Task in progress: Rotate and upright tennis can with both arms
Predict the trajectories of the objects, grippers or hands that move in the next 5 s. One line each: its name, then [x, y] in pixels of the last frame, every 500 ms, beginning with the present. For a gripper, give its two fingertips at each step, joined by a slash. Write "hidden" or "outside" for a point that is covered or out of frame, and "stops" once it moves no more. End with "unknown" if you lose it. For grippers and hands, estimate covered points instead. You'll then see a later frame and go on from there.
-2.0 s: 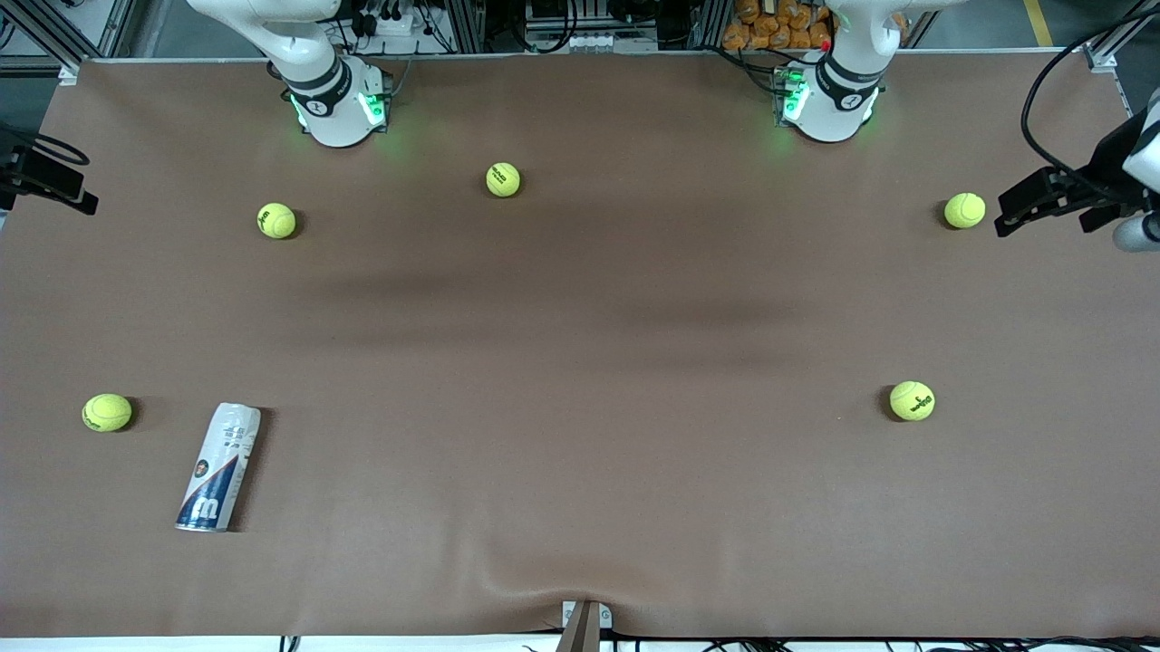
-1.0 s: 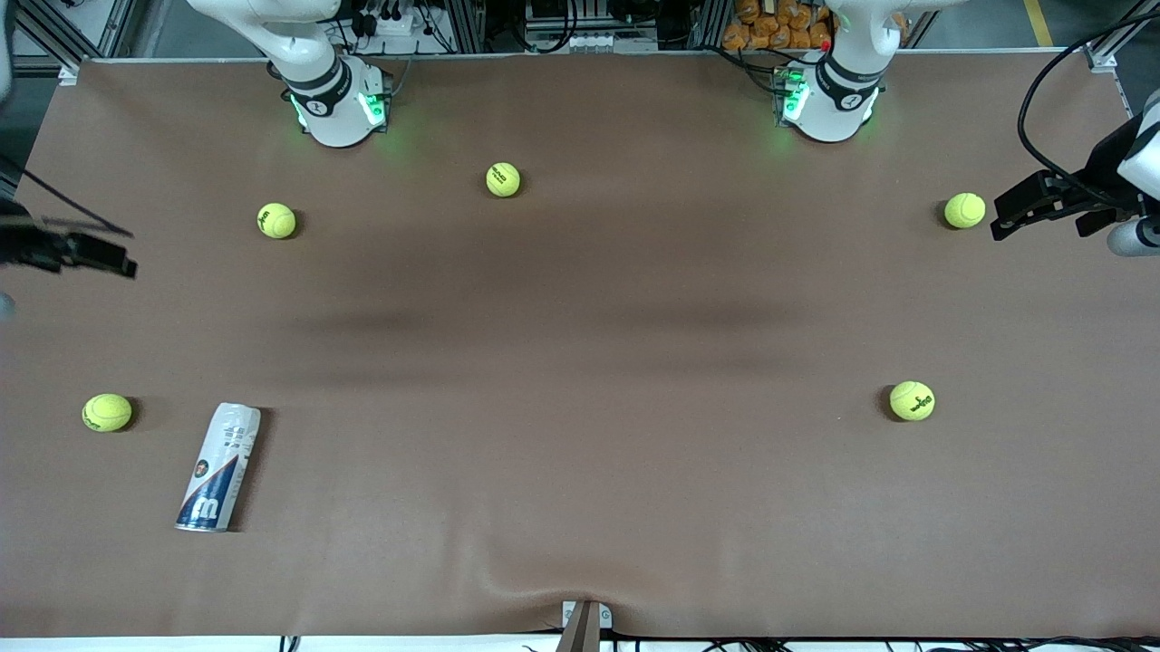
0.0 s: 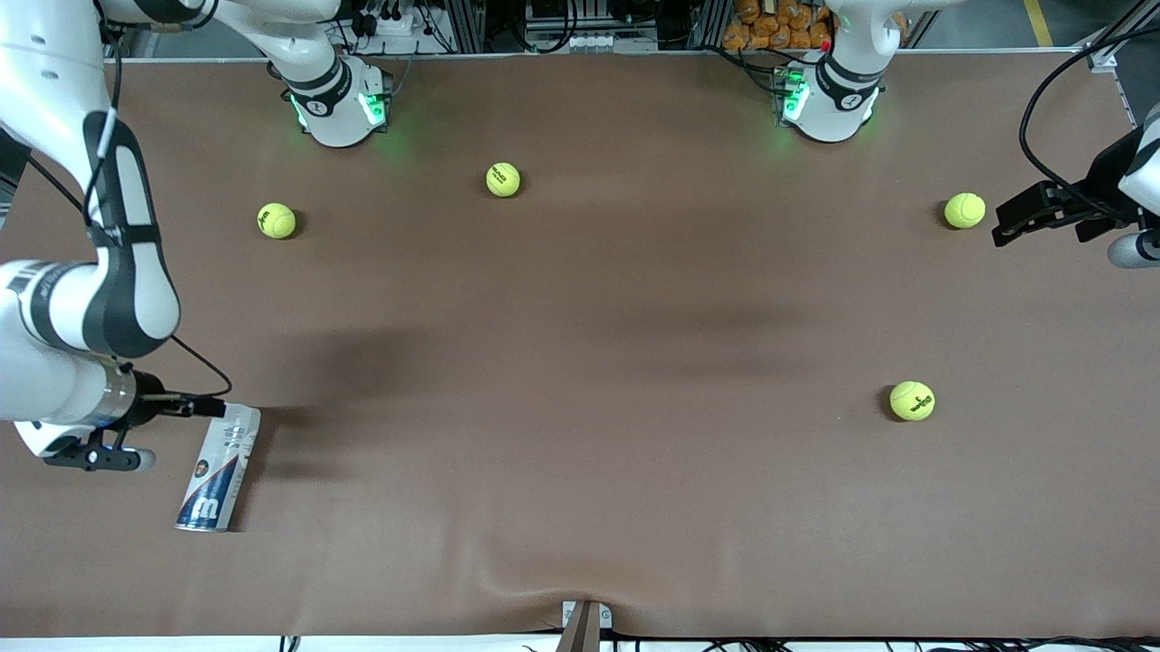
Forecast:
white and blue tennis can: [219, 467] [219, 467] [219, 473] [219, 479] [219, 485] [308, 488] [409, 478] [515, 420] [573, 389] stops
robot's left gripper: [999, 240]/[1075, 235] [997, 241]/[1073, 236] [993, 246]/[1068, 241] [990, 248]/[1066, 243] [989, 250]/[1064, 246] [989, 251]/[1064, 246] [990, 251]/[1065, 246] [987, 254]/[1057, 247] [958, 258]/[1023, 252] [911, 277]/[971, 275] [831, 305]/[875, 302]
robot's right gripper: [166, 408]/[219, 412] [175, 444]/[226, 444] [203, 447]/[249, 450] [211, 448]/[256, 451] [211, 467]/[245, 458] [256, 496]/[281, 476] [382, 482]/[399, 449] [514, 427]/[518, 390] [560, 401]/[559, 368] stops

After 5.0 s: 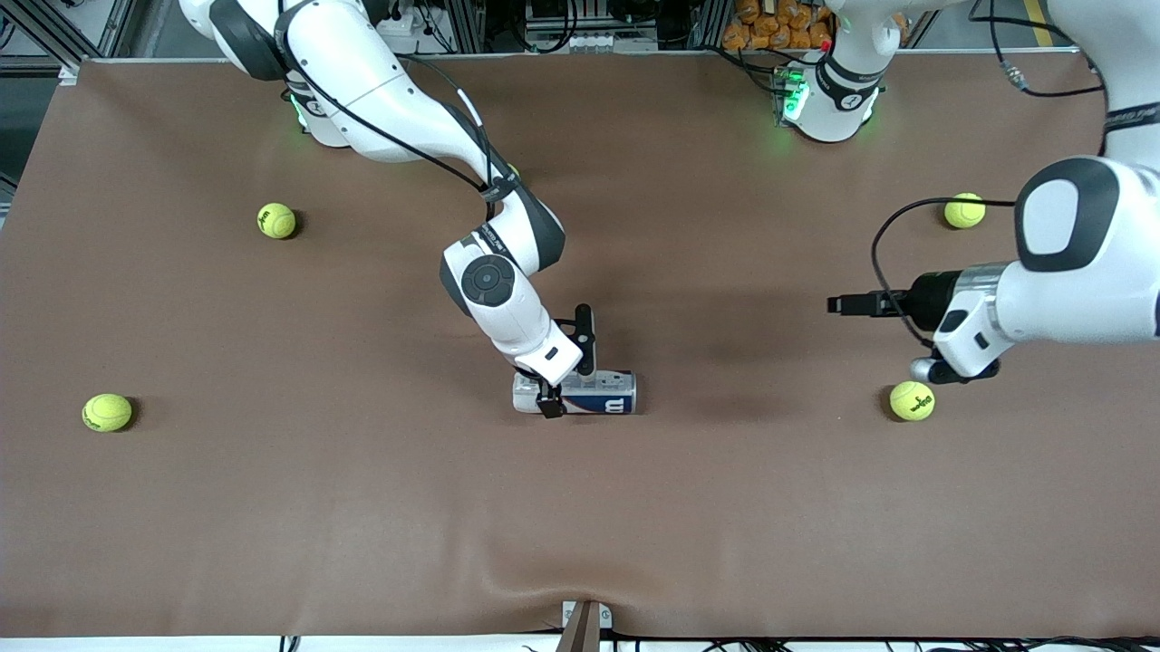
white and blue tennis can: [575, 393] [575, 399] [575, 404] [575, 404] [574, 404] [572, 405] [570, 405] [571, 399] [579, 375] [586, 352] [592, 341]
robot's left gripper: [828, 306]/[872, 303] [750, 337]/[787, 328] [684, 383]/[706, 361] [658, 407]/[673, 381] [640, 412]/[652, 393] [623, 414]/[633, 398] [609, 412]/[614, 406] [612, 408]/[613, 408] [612, 377]/[614, 376] [579, 337]/[581, 337] [569, 322]/[572, 322]
robot's right gripper: [561, 410]/[560, 365] [557, 414]/[558, 368] [489, 417]/[509, 366] [339, 448]/[380, 400] [199, 433]/[251, 394] [156, 359]/[216, 340] [102, 292]/[171, 288] [39, 250]/[115, 253] [7, 230]/[87, 233] [12, 206]/[91, 209] [19, 200]/[97, 203]

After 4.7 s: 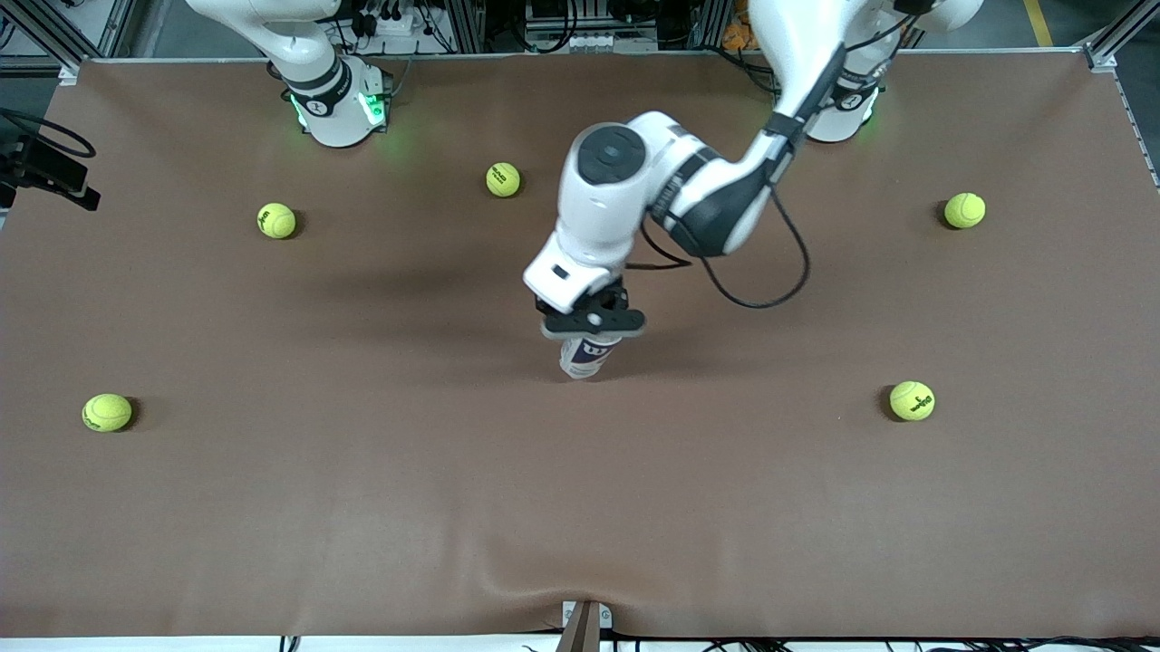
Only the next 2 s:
robot's left gripper: [572, 326]/[575, 326] [567, 325]/[580, 326] [549, 324]/[607, 325] [742, 315]/[816, 302] [954, 293]/[1031, 279]

